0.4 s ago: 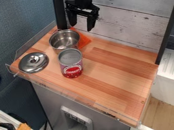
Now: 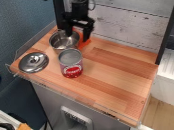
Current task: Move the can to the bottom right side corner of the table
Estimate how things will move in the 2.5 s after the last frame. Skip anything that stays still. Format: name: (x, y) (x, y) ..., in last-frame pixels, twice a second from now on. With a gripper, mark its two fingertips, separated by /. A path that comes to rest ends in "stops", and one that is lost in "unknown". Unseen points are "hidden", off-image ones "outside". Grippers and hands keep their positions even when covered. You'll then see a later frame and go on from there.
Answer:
cherries can: (71, 63) (77, 65) (83, 67) (106, 75) (131, 88) (131, 88)
black robot gripper: (69, 36)/(85, 42) (62, 45)/(77, 52) (55, 55)/(70, 61) (72, 64)/(88, 71) (95, 72)/(110, 83) (82, 59)/(100, 69)

